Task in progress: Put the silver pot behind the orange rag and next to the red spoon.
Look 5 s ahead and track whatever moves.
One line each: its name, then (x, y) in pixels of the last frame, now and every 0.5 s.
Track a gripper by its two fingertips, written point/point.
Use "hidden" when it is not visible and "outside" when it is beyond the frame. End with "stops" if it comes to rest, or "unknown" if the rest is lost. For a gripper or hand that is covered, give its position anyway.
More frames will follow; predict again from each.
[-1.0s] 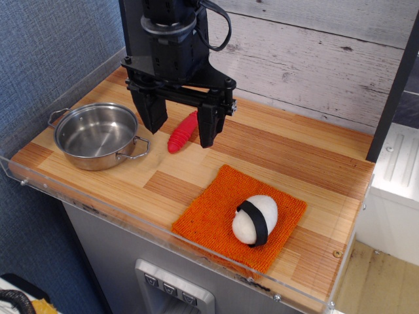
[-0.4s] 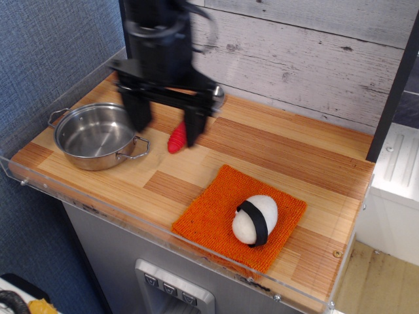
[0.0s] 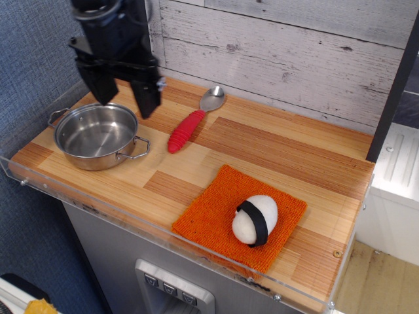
silver pot: (97, 136) (97, 136) (97, 136) (97, 136) (97, 136) (98, 134) (104, 126) (131, 110) (177, 86) (260, 110) (295, 139)
black robot gripper: (105, 103)/(147, 117) (88, 120)/(128, 130) (87, 126)/(126, 135) (94, 125)/(133, 131) (108, 122)/(149, 128) (119, 136)/(153, 141) (132, 137)/(145, 143) (161, 118)/(174, 122) (214, 90)/(227, 94) (296, 118)/(308, 122) (329, 149)/(342, 154)

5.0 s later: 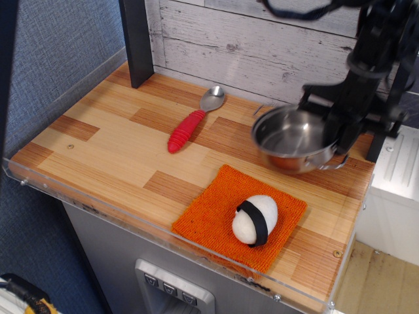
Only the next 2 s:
silver pot: (295, 139) (282, 146) (278, 148) stops
black robot gripper: (329, 149)/(342, 154) (313, 161)/(325, 167) (307, 161)/(335, 164) (271, 105)/(331, 105) (219, 125)/(285, 132)

